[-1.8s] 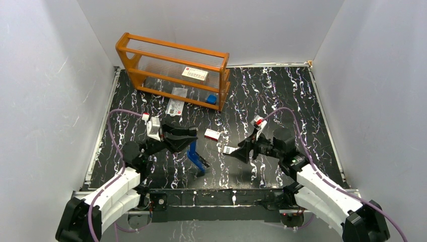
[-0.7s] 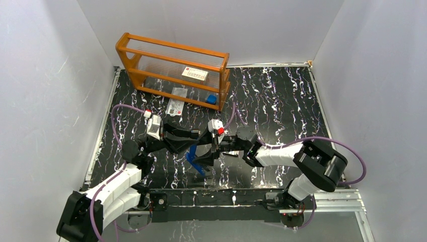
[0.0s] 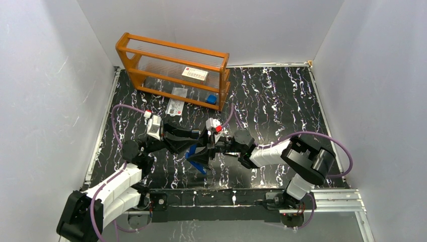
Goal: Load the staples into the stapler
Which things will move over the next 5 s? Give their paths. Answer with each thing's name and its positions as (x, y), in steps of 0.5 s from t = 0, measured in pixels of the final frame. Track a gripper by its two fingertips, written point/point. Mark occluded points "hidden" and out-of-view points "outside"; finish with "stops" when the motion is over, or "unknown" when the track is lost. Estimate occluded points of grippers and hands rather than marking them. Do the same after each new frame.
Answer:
blue stapler: (195, 154) (195, 153) (205, 154) (206, 153) (198, 145) (199, 142) stops
robot's left gripper: (198, 135)/(198, 140) (198, 133)/(198, 137) (189, 124)/(195, 135) (168, 121)/(181, 123) (158, 128)/(173, 124) (160, 134)/(175, 131) (160, 134)/(175, 131) (159, 134)/(175, 131) (170, 131)/(184, 132) (187, 133)/(198, 134) (188, 133)/(199, 133)
robot's right gripper: (187, 158)/(187, 146) (186, 152)/(187, 147) (195, 151)/(197, 147) (194, 146)/(198, 143) (190, 139)/(195, 137) (193, 137)/(198, 135) (194, 136)/(199, 134) (189, 136)/(201, 132) (206, 134)/(217, 131) (225, 152)/(230, 152) (229, 159)/(236, 159)

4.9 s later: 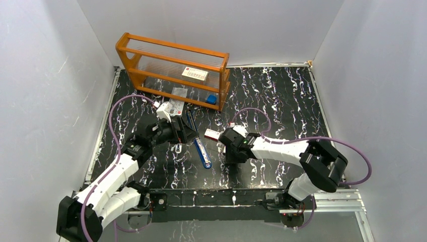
robot's left gripper: (188, 133)/(199, 133) (188, 133)/(199, 134) (188, 134)/(199, 134) (187, 134)/(198, 134) (187, 134)/(198, 134) (188, 134)/(199, 134) (188, 134)/(199, 134) (187, 134)/(199, 134) (187, 134)/(199, 134) (178, 136)/(192, 134) (170, 147)/(185, 142)
robot's right gripper: (228, 161)/(235, 161) (232, 151)/(237, 151) (227, 148)/(234, 148) (225, 146)/(231, 145) (224, 146)/(230, 145) (224, 144)/(229, 143) (225, 143)/(228, 143) (226, 145)/(229, 145) (227, 164)/(230, 163) stops

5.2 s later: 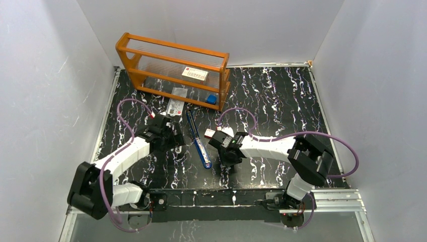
small white and silver stapler: (178, 141) (178, 141) (178, 141) (180, 144) (184, 150) stops
robot's left gripper: (171, 148)/(186, 143) (174, 146)/(185, 143) (178, 143)/(181, 142) (181, 148)/(185, 147) (184, 154)/(187, 152) (179, 160)/(192, 153) (173, 145)/(187, 138) (165, 137)/(180, 131) stops

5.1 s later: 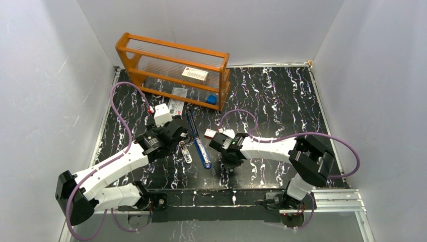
robot's left gripper: (165, 135)/(181, 130) (154, 134)/(170, 128) (145, 139)/(159, 130) (149, 145)/(162, 136) stops
robot's right gripper: (229, 167)/(232, 167) (223, 155)/(225, 155) (196, 147)/(199, 146) (187, 150)/(190, 149) stops

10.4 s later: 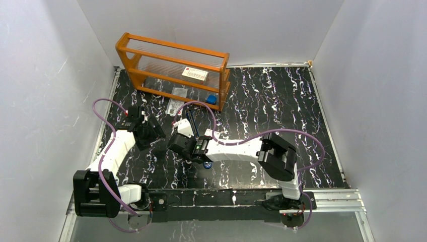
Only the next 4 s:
robot's left gripper: (153, 145)/(166, 137) (155, 144)/(167, 136) (155, 144)/(168, 136) (156, 144)/(168, 136) (160, 140)/(172, 133) (159, 133)/(171, 126) (159, 139)/(171, 132) stops
robot's right gripper: (185, 152)/(190, 150) (186, 152)/(192, 149) (184, 151)/(190, 149) (184, 151)/(190, 149) (199, 139)/(207, 137) (226, 138)/(232, 136) (229, 143)/(234, 142) (232, 142)/(239, 141) (232, 141)/(238, 140)

